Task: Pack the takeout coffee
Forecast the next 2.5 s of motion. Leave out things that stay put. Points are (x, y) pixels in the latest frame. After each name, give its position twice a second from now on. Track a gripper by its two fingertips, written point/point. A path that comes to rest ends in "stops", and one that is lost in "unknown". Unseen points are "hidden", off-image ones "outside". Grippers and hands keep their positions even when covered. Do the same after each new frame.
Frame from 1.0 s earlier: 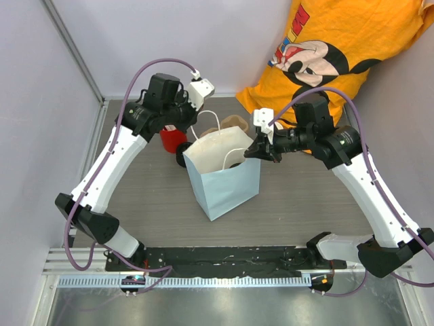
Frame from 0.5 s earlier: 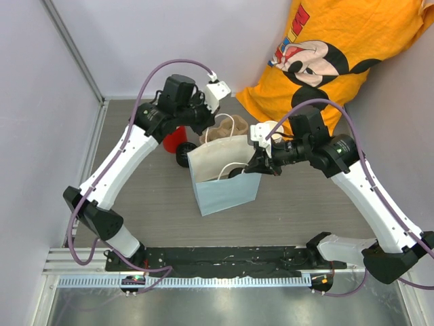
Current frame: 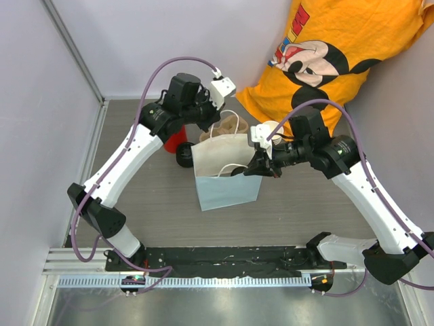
robot's left gripper: (220, 118)/(221, 118) (221, 114)/(222, 114) (213, 106)/(225, 118) (169, 88)/(194, 107) (104, 101)/(140, 113) unknown
robot's right gripper: (244, 172)/(244, 171) (242, 172)/(242, 171) (241, 177)/(241, 159) (249, 161)/(258, 132) (284, 117)/(314, 96) unknown

